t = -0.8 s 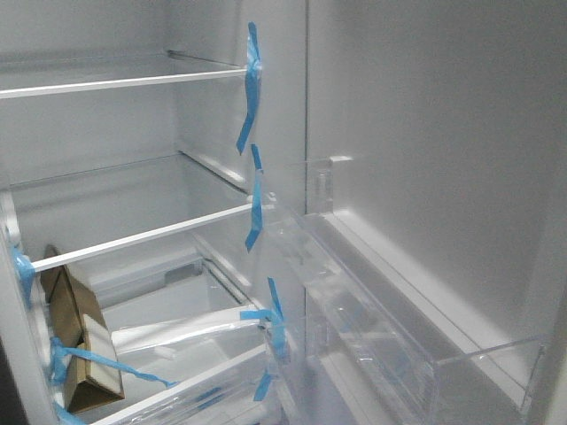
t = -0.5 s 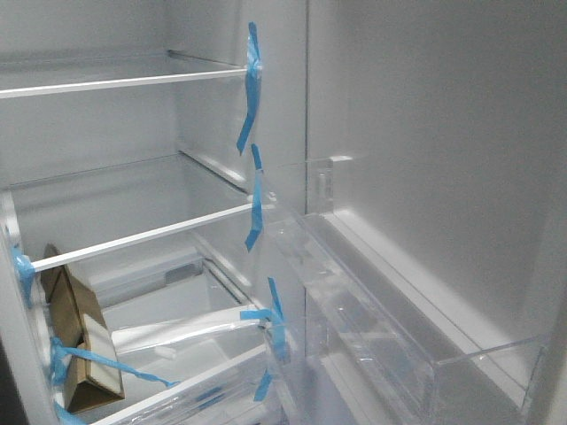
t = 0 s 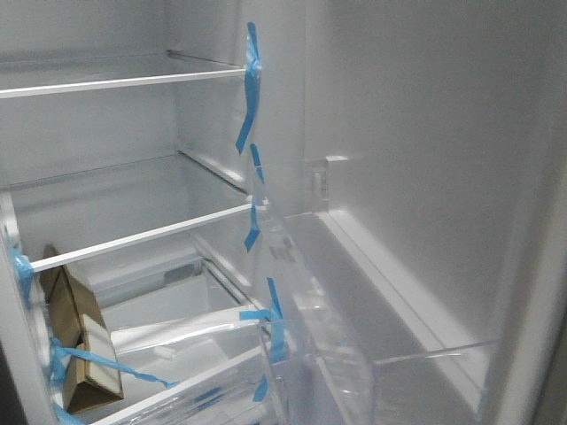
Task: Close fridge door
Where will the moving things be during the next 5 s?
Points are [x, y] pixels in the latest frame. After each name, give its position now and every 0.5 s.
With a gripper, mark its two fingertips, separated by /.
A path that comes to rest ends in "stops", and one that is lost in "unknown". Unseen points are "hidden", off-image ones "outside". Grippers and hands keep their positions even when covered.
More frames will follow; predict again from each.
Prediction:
dark gray fridge door: [423, 221] [368, 220] [269, 215] [190, 211] [184, 211] [170, 211] [161, 211] stops
black robot gripper: outside outside outside outside outside outside outside [223, 28]/[236, 22] [228, 25]/[244, 23] [221, 17]/[241, 22] outside

